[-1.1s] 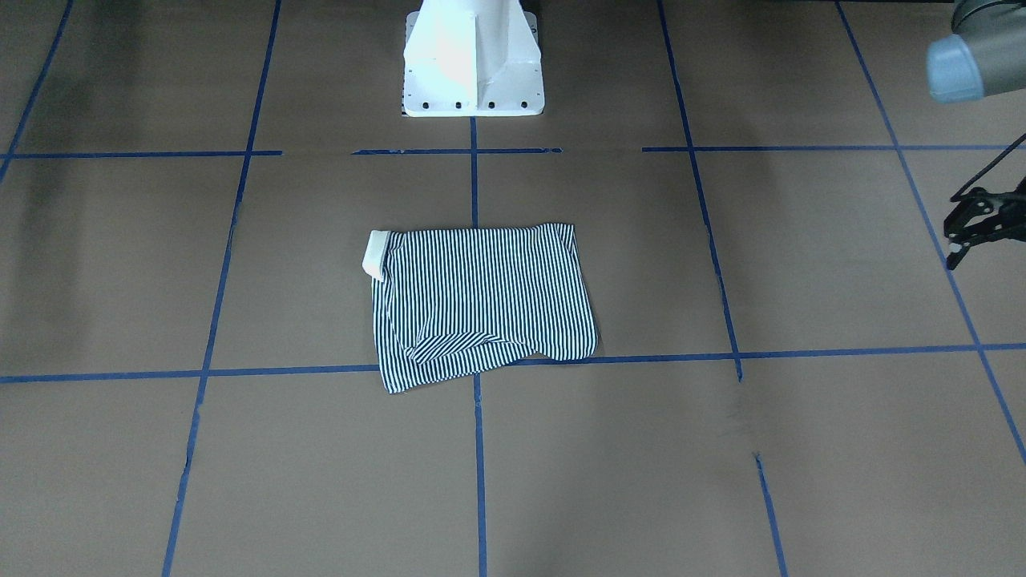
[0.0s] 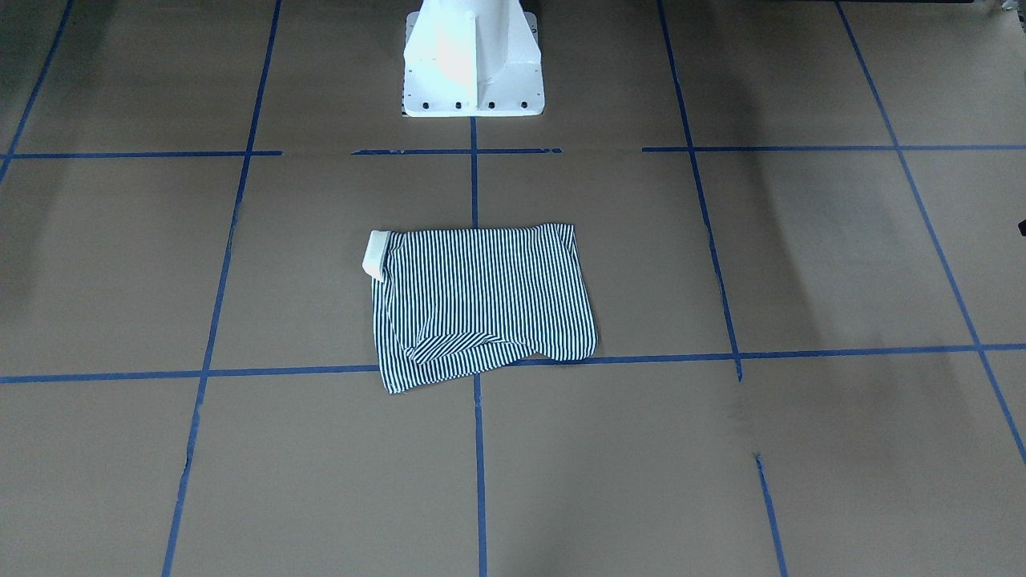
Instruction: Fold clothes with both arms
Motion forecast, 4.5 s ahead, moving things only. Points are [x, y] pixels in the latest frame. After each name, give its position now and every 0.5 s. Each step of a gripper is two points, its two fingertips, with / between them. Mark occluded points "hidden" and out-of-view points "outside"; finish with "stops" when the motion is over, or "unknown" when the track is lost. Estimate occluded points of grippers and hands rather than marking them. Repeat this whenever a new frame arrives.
robot's left gripper: outside/[1022, 232] outside/[1023, 230] outside outside outside stops

